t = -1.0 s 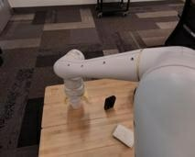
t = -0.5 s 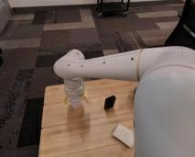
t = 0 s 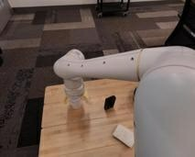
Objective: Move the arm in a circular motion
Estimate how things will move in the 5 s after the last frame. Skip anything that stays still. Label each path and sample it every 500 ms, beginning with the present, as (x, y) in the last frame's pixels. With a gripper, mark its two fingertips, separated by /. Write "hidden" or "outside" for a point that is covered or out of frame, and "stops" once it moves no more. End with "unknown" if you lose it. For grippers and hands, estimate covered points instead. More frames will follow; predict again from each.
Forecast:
robot's right gripper: (69, 102)/(88, 100) (69, 102)/(88, 100) (69, 102)/(88, 100) (69, 102)/(88, 100) (68, 101)/(88, 99) (70, 90)/(89, 88) (88, 77)/(106, 76) (114, 76)/(133, 79) (130, 97)/(150, 107) (111, 123)/(133, 131) (71, 118)/(91, 111)

